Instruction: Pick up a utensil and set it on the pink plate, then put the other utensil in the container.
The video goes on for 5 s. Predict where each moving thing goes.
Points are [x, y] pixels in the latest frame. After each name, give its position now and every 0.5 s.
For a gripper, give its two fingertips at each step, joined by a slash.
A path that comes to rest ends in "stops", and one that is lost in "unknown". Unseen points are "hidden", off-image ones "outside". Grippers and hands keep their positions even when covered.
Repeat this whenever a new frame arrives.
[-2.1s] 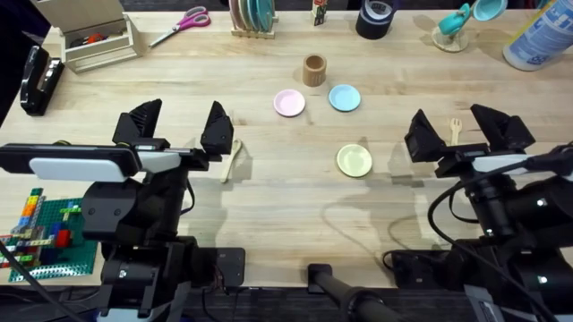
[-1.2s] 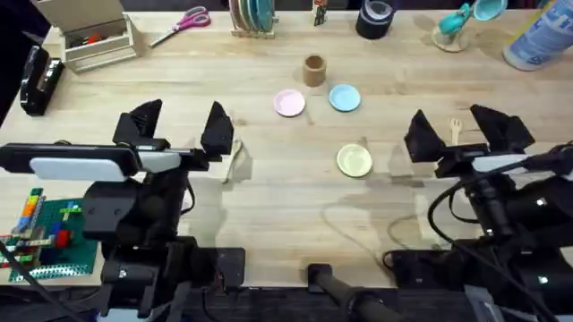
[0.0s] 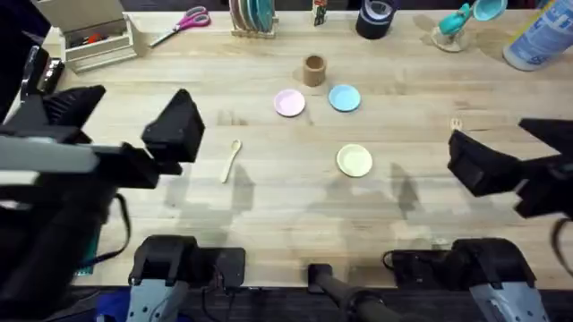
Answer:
robot's left gripper: [103, 88]/[176, 89] [87, 80]/[167, 82] [114, 90]/[183, 92] [122, 98]/[188, 100] [153, 113]/[210, 117] [188, 130]/[235, 136] [216, 145]/[256, 151] [215, 153]/[255, 157] [220, 150]/[259, 154] [226, 140]/[264, 143] [228, 145]/[261, 147]
robot's right gripper: [459, 130]/[522, 121] [485, 112]/[554, 103] [468, 107]/[531, 100] [467, 114]/[530, 107] stops

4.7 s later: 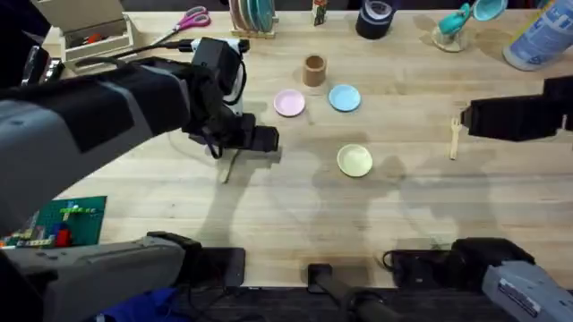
small wooden spoon: [232, 160] [232, 160] [232, 160] [235, 160] [244, 146] [258, 111] [277, 88] [285, 91] [287, 96] stops
robot's left gripper: [227, 145]/[264, 147] [225, 150]/[259, 153] [224, 154]/[252, 157] [230, 154]/[246, 156] [240, 153]/[240, 153] [245, 118]/[245, 118] [277, 89]/[277, 89] [288, 87]/[288, 87] [287, 92]/[292, 93] [280, 94]/[296, 96] [265, 89]/[303, 95]

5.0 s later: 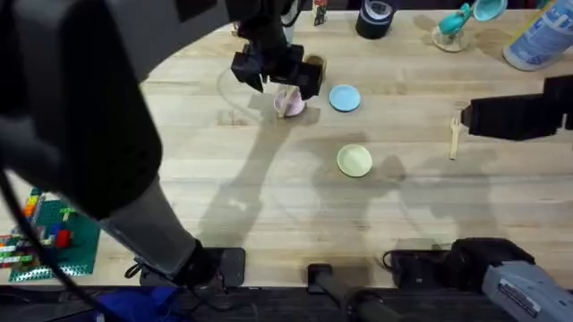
robot's left gripper: [265, 89]/[303, 95] [255, 96]/[295, 103] [239, 111]/[282, 118] [224, 119]/[267, 124] [249, 106]/[286, 123] [253, 88]/[289, 113] stops
robot's right gripper: [468, 112]/[530, 104] [468, 112]/[530, 104] [468, 112]/[530, 105] [468, 111]/[531, 103] [468, 110]/[531, 103] [457, 108]/[516, 102] [458, 123]/[521, 127] [467, 128]/[524, 144] [449, 133]/[495, 148] [431, 130]/[471, 142] [437, 130]/[468, 140]

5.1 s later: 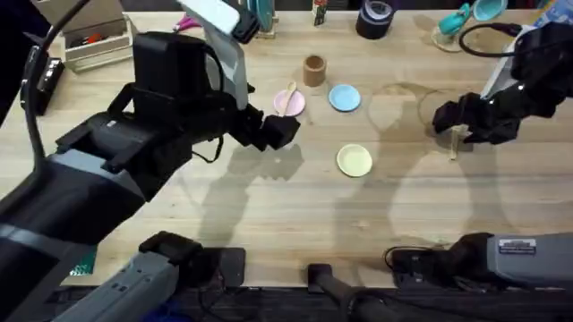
small wooden fork: [455, 138] [454, 134] [439, 93] [416, 54] [381, 22] [357, 15] [331, 31] [322, 32] [313, 34] [309, 47] [307, 56]
robot's right gripper: [441, 130]/[464, 137] [453, 132]/[453, 132] [440, 104]/[440, 104] [416, 46]/[416, 46] [384, 8]/[384, 8] [361, 4]/[361, 4] [330, 30]/[330, 30] [320, 31]/[320, 31] [314, 25]/[314, 25] [310, 40]/[310, 40] [308, 52]/[312, 38]

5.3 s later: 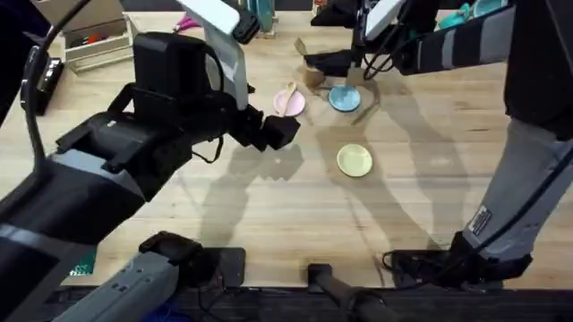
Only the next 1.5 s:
robot's right gripper: [307, 53]/[314, 23] [312, 37]/[319, 10] [318, 38]/[333, 25] [351, 47]/[379, 32]

